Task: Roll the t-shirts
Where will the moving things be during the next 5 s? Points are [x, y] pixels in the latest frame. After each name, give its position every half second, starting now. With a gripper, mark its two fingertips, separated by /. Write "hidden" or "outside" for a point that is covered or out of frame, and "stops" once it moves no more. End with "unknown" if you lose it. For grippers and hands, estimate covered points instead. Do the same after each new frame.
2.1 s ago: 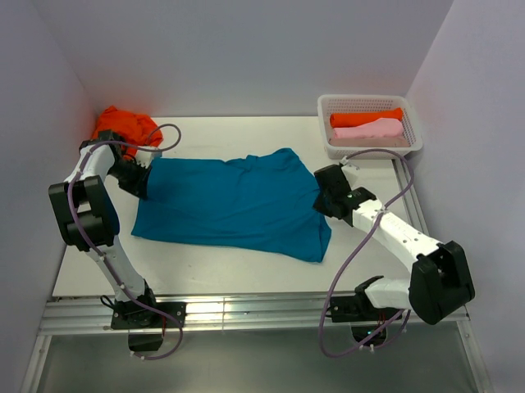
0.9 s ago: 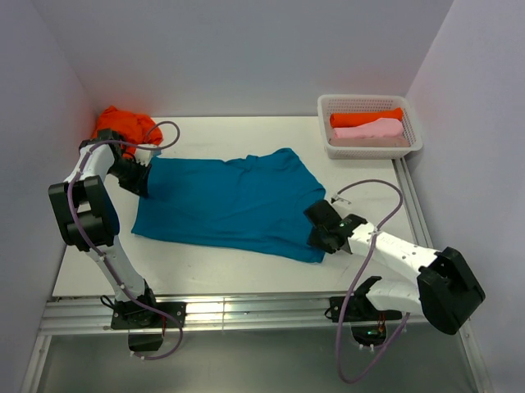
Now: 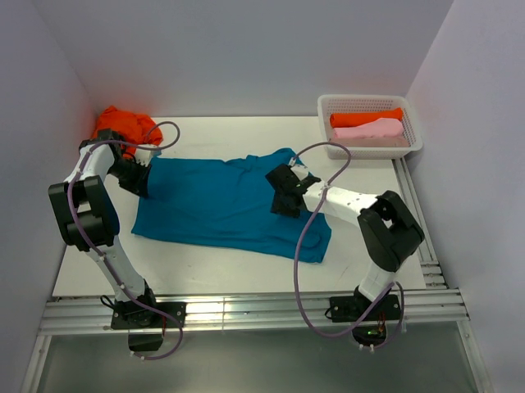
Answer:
robot's left gripper: [148, 197]/[148, 197] [148, 197]/[148, 197] [148, 196]/[148, 196] [148, 191]/[148, 191] [147, 184]/[147, 184] [148, 182]/[148, 182] [142, 175]/[151, 178] [134, 172]/[145, 176] stops
robot's right gripper: [277, 212]/[287, 214] [277, 217]/[281, 217] [282, 211]/[282, 211] [283, 197]/[283, 197] [286, 197]/[286, 197] [286, 202]/[286, 202] [295, 202]/[306, 206] [317, 228]/[329, 236] [312, 217]/[321, 225] [313, 222]/[314, 223] [317, 205]/[317, 205]

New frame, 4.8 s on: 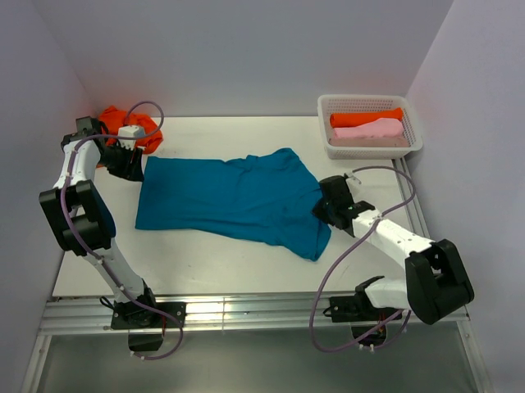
teal t-shirt: [239, 200] [239, 200] [239, 200] [239, 200] [239, 200] [238, 201] [236, 205] [234, 210] stops
robot's left gripper: [134, 176]/[143, 179] [136, 183]/[146, 187] [107, 199]/[119, 200] [119, 217]/[129, 216] [129, 220]/[138, 220] [140, 221]/[140, 221] [135, 228]/[135, 228] [124, 237]/[131, 238] [121, 194]/[130, 197] [140, 204]/[148, 207] [146, 201]/[153, 205]
robot's right gripper: [315, 212]/[315, 212] [316, 208]/[323, 212] [316, 217]/[330, 227] [309, 244]/[321, 252] [312, 253]/[314, 255] [324, 251]/[325, 251] [333, 252]/[333, 252] [331, 254]/[333, 255] [325, 246]/[339, 253] [322, 232]/[335, 241] [322, 233]/[335, 242]

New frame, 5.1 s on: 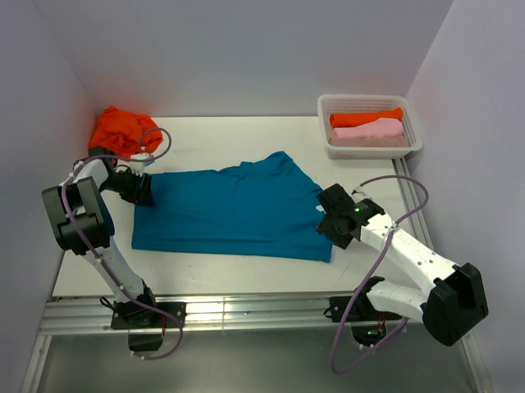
robot's left gripper: [147, 201]/[155, 204] [151, 201]/[158, 204] [152, 203]/[156, 205] [153, 205]/[153, 205] [144, 205]/[144, 205] [138, 208]/[138, 208] [139, 211]/[139, 211] [141, 212]/[141, 212] [142, 212]/[142, 212] [143, 212]/[143, 212] [140, 202]/[147, 205]
robot's right gripper: [322, 233]/[335, 242] [322, 234]/[335, 242] [322, 234]/[335, 242] [322, 234]/[335, 243] [323, 236]/[336, 244] [322, 234]/[335, 242] [313, 225]/[326, 232] [313, 246]/[327, 254] [316, 258]/[321, 261] [329, 256]/[332, 258] [326, 245]/[337, 251]

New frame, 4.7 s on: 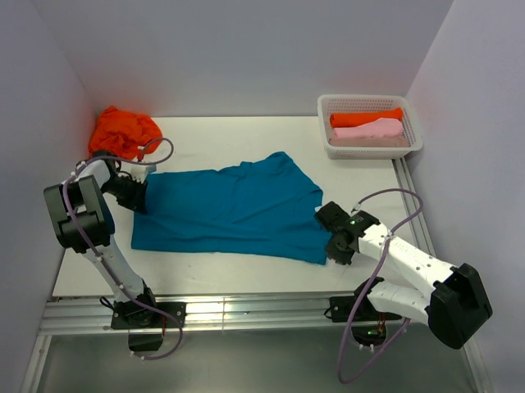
robot's left gripper: [145, 212]/[146, 212] [127, 174]/[138, 177] [131, 170]/[143, 170] [137, 171]/[146, 171] [144, 171]/[144, 171] [145, 171]/[145, 171] [147, 171]/[147, 171] stops
robot's right gripper: [333, 258]/[336, 260] [308, 194]/[322, 201] [281, 145]/[295, 150] [279, 144]/[293, 149] [278, 149]/[292, 154] [277, 148]/[290, 153] [279, 150]/[287, 153] [279, 155]/[287, 157] [278, 154]/[288, 157] [279, 151]/[287, 153] [279, 147]/[287, 148]

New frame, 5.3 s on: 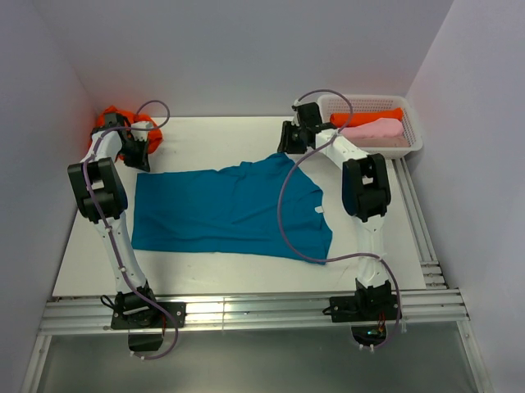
teal t-shirt: [235, 210] [235, 210] [235, 210] [236, 210] [238, 210] [238, 210] [238, 209] [241, 207] [247, 204] stops
robot's left gripper: [151, 170]/[151, 170] [151, 170]/[151, 170] [152, 170]/[152, 170] [155, 163]/[155, 163] [150, 165]/[153, 165] [139, 171]/[149, 172] [145, 175]/[147, 176] [149, 167]/[149, 167] [141, 157]/[148, 158] [154, 166]/[162, 167] [159, 166]/[159, 166]
robot's right gripper: [278, 152]/[286, 153] [281, 157]/[289, 157] [285, 157]/[285, 157] [297, 157]/[297, 157] [299, 156]/[299, 156] [299, 156]/[299, 156] [299, 156]/[299, 156] [302, 151]/[302, 151] [308, 147]/[308, 147] stops

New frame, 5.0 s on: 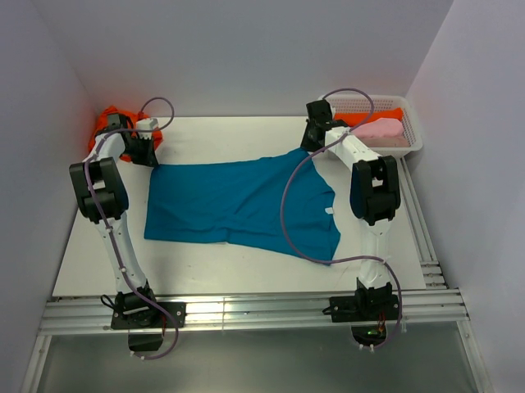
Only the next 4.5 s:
robot's left gripper: [159, 166]/[159, 166] [153, 159]/[153, 159] [152, 153]/[152, 153] [151, 168]/[151, 168] [151, 179]/[151, 179] [149, 193]/[150, 193] [137, 186]/[144, 190] [130, 176]/[138, 180] stops
robot's right gripper: [308, 150]/[308, 150] [309, 149]/[309, 149] [312, 156]/[312, 156] [315, 173]/[315, 173] [317, 191]/[317, 191] [314, 205]/[314, 205] [310, 198]/[319, 202] [306, 179]/[314, 182] [308, 182]/[312, 184] [312, 187]/[312, 187]

